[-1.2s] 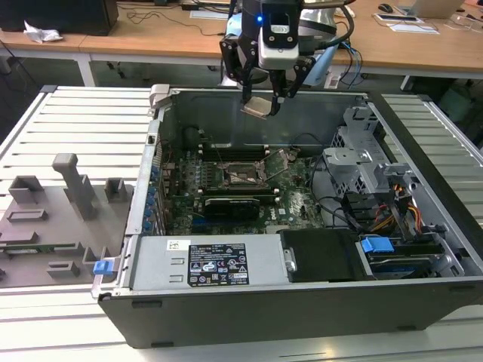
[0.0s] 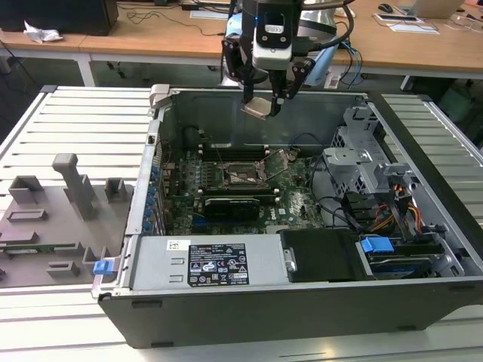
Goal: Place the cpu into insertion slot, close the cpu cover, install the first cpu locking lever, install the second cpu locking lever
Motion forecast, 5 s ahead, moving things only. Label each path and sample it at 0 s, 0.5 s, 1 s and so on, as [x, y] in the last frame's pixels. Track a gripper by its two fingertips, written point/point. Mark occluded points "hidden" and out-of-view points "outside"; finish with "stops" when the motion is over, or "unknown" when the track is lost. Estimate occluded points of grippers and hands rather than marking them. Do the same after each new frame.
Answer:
gripper: [272, 114]/[249, 104] [272, 115]/[250, 104] [272, 116]/[252, 105] [272, 118]/[252, 106] [272, 120]/[252, 108] [270, 120]/[250, 108] stops

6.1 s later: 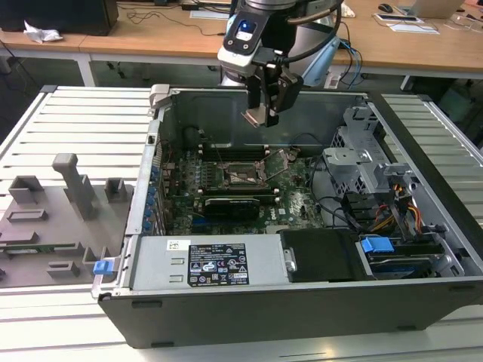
silver cpu chip: [258, 115] [258, 116] [258, 117] [258, 118] [258, 119] [257, 120] [257, 122] [256, 125] [256, 127] stops
gripper: [269, 125]/[254, 111] [269, 126]/[255, 111] [268, 127]/[256, 112] [268, 127]/[256, 112] [268, 129]/[257, 113] [267, 131]/[258, 116] [266, 134]/[258, 118] [266, 136]/[258, 120] [265, 137]/[257, 121] stops

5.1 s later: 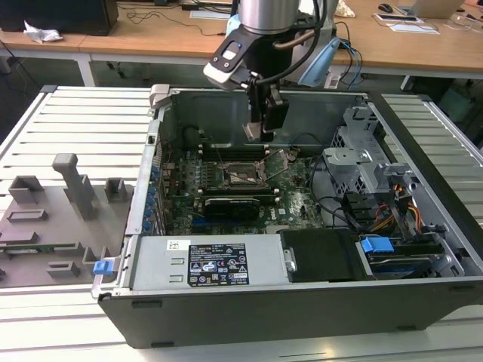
silver cpu chip: [255, 130] [255, 132] [254, 134] [254, 136] [253, 138] [253, 141] [252, 142] [251, 143] stops
gripper: [265, 141]/[257, 125] [264, 143]/[257, 127] [264, 144]/[257, 128] [264, 145]/[256, 129] [264, 147]/[256, 131] [263, 149]/[256, 133] [259, 152]/[253, 136] stops

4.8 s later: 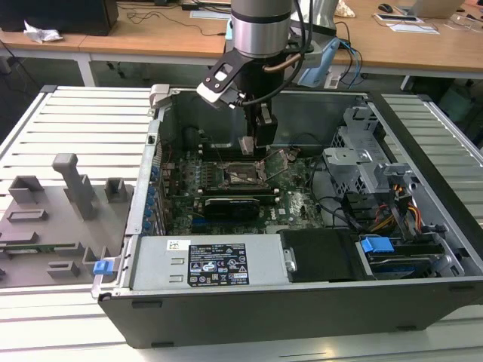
silver cpu chip: [249, 145] [249, 145] [249, 146] [247, 148] [246, 150] [245, 153] [245, 157] [244, 160] [244, 162] stops
gripper: [258, 155]/[253, 139] [258, 155]/[253, 139] [258, 156]/[252, 140] [256, 157]/[251, 141] [254, 160]/[251, 144] [254, 163]/[250, 147] [253, 166]/[249, 150] [250, 170]/[247, 154] [249, 171]/[246, 156] [248, 173]/[246, 157] [248, 175]/[245, 159]

